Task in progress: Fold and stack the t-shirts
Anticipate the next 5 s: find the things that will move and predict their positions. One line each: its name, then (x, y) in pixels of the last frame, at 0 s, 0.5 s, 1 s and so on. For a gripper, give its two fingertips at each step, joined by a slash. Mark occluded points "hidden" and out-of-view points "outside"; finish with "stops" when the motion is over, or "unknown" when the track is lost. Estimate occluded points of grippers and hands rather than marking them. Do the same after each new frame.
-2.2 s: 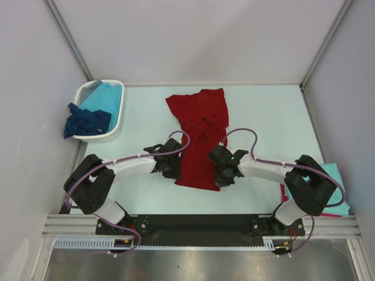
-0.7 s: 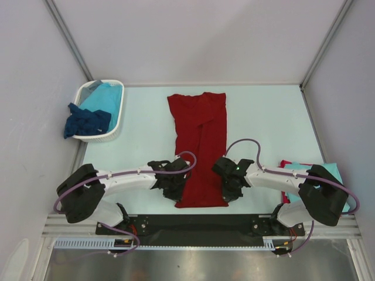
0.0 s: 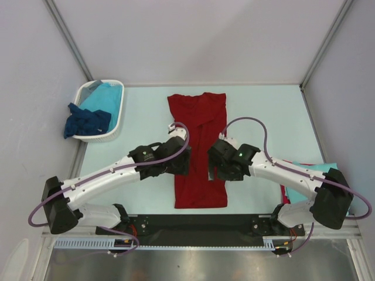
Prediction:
robot's left gripper: (175, 166)/(188, 168) (167, 155)/(178, 155) (160, 158)/(171, 158) (159, 162)/(170, 162) (158, 163)/(169, 163) (158, 165)/(170, 164) (159, 165)/(170, 165) (161, 164)/(171, 164) (164, 165)/(173, 165) (164, 168)/(173, 168) (165, 169)/(173, 169)
robot's right gripper: (212, 179)/(230, 179) (207, 174)/(217, 173) (204, 191)/(213, 190) (201, 195)/(208, 194) (201, 193)/(201, 193) (203, 201)/(203, 201) (200, 205)/(211, 202) (211, 159)/(211, 159) (200, 159)/(200, 159) (199, 162)/(199, 162) (201, 166)/(201, 166)

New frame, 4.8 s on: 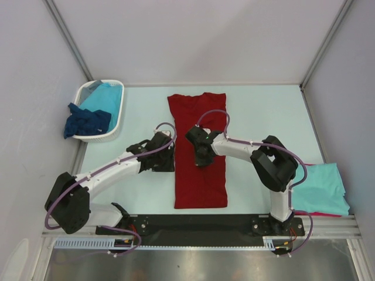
robot's left gripper: (165, 169)/(173, 169) (162, 164)/(172, 164) (163, 187)/(173, 188) (167, 196)/(178, 197) (166, 195)/(177, 196) (170, 195)/(180, 196) (170, 191)/(181, 192) (171, 197)/(182, 198) (172, 201)/(182, 203) (176, 203)/(180, 204) (179, 203)/(180, 204)
robot's right gripper: (201, 167)/(201, 167) (197, 160)/(212, 159) (223, 196)/(240, 196) (224, 203)/(236, 203) (221, 202)/(231, 202) (220, 200)/(231, 200) (226, 194)/(237, 195) (220, 199)/(230, 199) (220, 202)/(230, 202) (221, 203)/(229, 203) (223, 204)/(224, 204)

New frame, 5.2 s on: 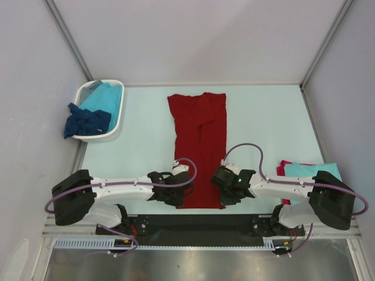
dark red t-shirt: (200, 148) (200, 145) (200, 139) (200, 134) (200, 131) (200, 129) (199, 127) (199, 125) stops
robot's left gripper: (180, 203)/(180, 204) (183, 196)/(183, 196) (185, 181)/(185, 181) (183, 163)/(183, 163) (186, 147)/(186, 147) (185, 137)/(185, 137) (183, 126)/(183, 126) (183, 126)/(183, 126) (184, 119)/(184, 119) (175, 126)/(182, 125) (176, 134)/(183, 133)
robot's right gripper: (223, 204)/(223, 204) (227, 199)/(227, 199) (228, 181)/(228, 181) (225, 162)/(225, 162) (226, 148)/(226, 148) (224, 137)/(224, 137) (219, 129)/(219, 129) (220, 127)/(220, 127) (223, 121)/(223, 121) (219, 122)/(231, 125) (208, 141)/(220, 142)

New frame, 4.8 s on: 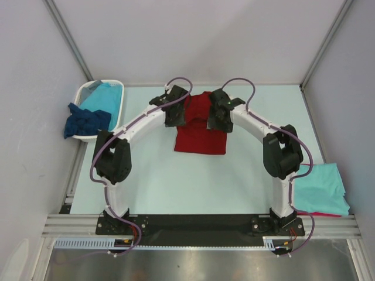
dark red t-shirt: (199, 124) (199, 124) (199, 124) (199, 124) (199, 124) (198, 132) (196, 149) stops
robot's left gripper: (174, 126)/(181, 125) (173, 144)/(180, 144) (172, 145)/(179, 145) (174, 150)/(178, 150) (177, 151)/(178, 151) (175, 161)/(175, 161) (177, 184)/(177, 184) (175, 156)/(182, 156) (182, 157)/(182, 157) (179, 164)/(181, 164) (177, 171)/(179, 171)
robot's right gripper: (212, 130)/(223, 132) (215, 149)/(226, 150) (217, 150)/(227, 151) (218, 152)/(223, 152) (220, 152)/(221, 153) (219, 163)/(219, 163) (218, 183)/(218, 183) (208, 163)/(220, 163) (208, 159)/(211, 159) (208, 158)/(210, 158) (201, 145)/(204, 145)

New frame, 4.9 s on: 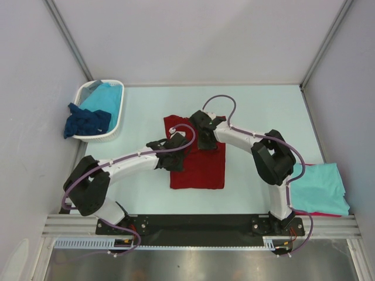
robot's left gripper: (178, 169)/(180, 169) (177, 174)/(179, 174) (177, 174)/(178, 174) (179, 161)/(181, 161) (184, 154)/(185, 154) (184, 149)/(185, 149) (186, 137)/(187, 137) (176, 132)/(178, 132) (171, 133)/(174, 132) (173, 141)/(175, 141) (170, 139)/(172, 139)
robot's right gripper: (203, 149)/(206, 149) (205, 143)/(207, 143) (201, 139)/(204, 139) (209, 161)/(209, 161) (213, 167)/(213, 167) (214, 171)/(214, 171) (214, 171)/(214, 171) (213, 169)/(215, 169) (208, 139)/(213, 140) (208, 146)/(211, 146) (212, 143)/(218, 143)

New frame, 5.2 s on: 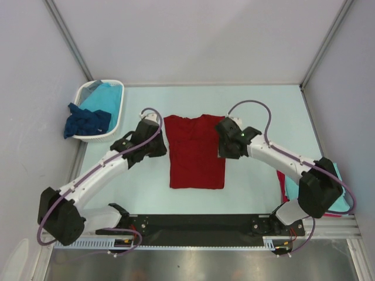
dark red t-shirt: (196, 152) (196, 152) (196, 152) (196, 152) (196, 152) (196, 152) (196, 152) (196, 150) (196, 143) (196, 137) (196, 135)
robot's left gripper: (163, 150)/(166, 150) (169, 176)/(172, 176) (169, 181)/(173, 181) (171, 184)/(174, 184) (170, 184)/(175, 185) (170, 185)/(174, 186) (173, 186)/(173, 186) (171, 181)/(171, 181) (175, 158)/(175, 158) (175, 135)/(175, 135) (176, 119)/(176, 119)
robot's right gripper: (221, 156)/(228, 156) (224, 180)/(231, 180) (221, 186)/(228, 187) (219, 187)/(226, 187) (220, 187)/(227, 187) (219, 187)/(226, 187) (221, 187)/(221, 187) (221, 183)/(221, 183) (221, 161)/(221, 161) (225, 137)/(225, 137) (223, 122)/(223, 122)

